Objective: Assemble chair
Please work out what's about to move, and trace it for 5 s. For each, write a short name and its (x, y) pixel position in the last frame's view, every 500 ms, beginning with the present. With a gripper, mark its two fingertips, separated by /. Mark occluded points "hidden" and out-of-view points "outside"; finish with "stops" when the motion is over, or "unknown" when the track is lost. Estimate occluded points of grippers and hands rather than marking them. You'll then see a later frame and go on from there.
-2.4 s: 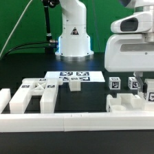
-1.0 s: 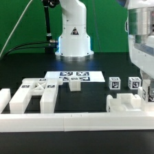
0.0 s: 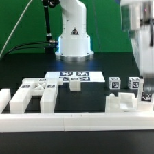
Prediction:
gripper: (145, 85)/(149, 93) (139, 67)/(145, 71) (115, 67)/(124, 69) (99, 67)/(119, 68) (89, 74)/(113, 76) (84, 76)/(111, 76) (69, 83)/(94, 82) (69, 81)/(93, 79) (72, 76)/(96, 75) (66, 81)/(89, 80) (66, 79)/(88, 79)

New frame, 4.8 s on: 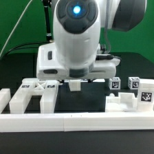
white chair leg with tags: (75, 83) (75, 83) (75, 83) (76, 82) (78, 77) (84, 71) (95, 67) (106, 62) (114, 63) (120, 66) (120, 71)
gripper: (65, 82)/(88, 81) (68, 79)/(90, 79) (67, 82)/(88, 82) (72, 82)/(82, 82) (72, 82)/(82, 82) (77, 67)/(87, 67) (77, 64)/(88, 65) (102, 49)/(114, 50) (109, 56)/(122, 56) (116, 50)/(130, 48) (113, 65)/(127, 64)

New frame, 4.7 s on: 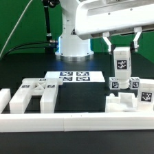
white chair leg with tags: (122, 67) (119, 73) (115, 79) (112, 86) (114, 87) (115, 88) (116, 90) stops
gripper: (116, 52)/(130, 50) (106, 70)/(120, 70) (110, 68)/(123, 68) (106, 70)/(120, 70) (109, 72)/(123, 72) (110, 73)/(124, 73) (111, 76)/(125, 76) (111, 76)/(124, 76) (103, 76)/(132, 77) (102, 77)/(133, 77) (104, 73)/(137, 72)

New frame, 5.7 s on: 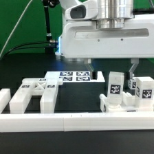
white chair leg with tags: (145, 93) (146, 93) (147, 94) (149, 94) (150, 95) stops
white chair leg with tags: (115, 90) (116, 91) (117, 91) (118, 92) (117, 92) (117, 92) (118, 92) (119, 92) (118, 93) stops
white chair seat: (127, 104) (127, 105) (128, 105) (129, 105) (130, 105) stops
gripper: (96, 79)/(127, 79) (105, 79)/(119, 79) (112, 79)/(122, 81) (114, 81)/(118, 83) (110, 81)/(133, 85) (105, 82)/(134, 84) (109, 87)/(136, 88) (116, 87)/(128, 88) (118, 87)/(122, 90) (113, 86)/(130, 90) (106, 87)/(135, 89)

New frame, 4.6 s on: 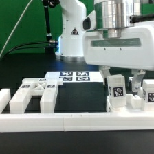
white chair leg with tags: (117, 93) (117, 93) (120, 93) (121, 93) (122, 94) (121, 94) (120, 94) (119, 94) (120, 94) (121, 95) (119, 95)
gripper: (110, 86)/(133, 90) (105, 87)/(136, 88) (113, 86)/(129, 87) (111, 86)/(123, 88) (116, 86)/(117, 89) (116, 85)/(121, 90) (111, 85)/(131, 89) (112, 88)/(138, 91) (116, 88)/(127, 91) (124, 88)/(125, 92) (118, 86)/(129, 93)

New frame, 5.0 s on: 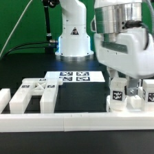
gripper: (118, 86)/(129, 93) (109, 87)/(133, 92) (108, 90)/(131, 93) (115, 90)/(124, 93) (120, 90)/(119, 94) (117, 89)/(130, 96) (111, 90)/(136, 95) (115, 90)/(130, 93) (121, 89)/(124, 93) (121, 90)/(125, 93) (108, 89)/(132, 93)

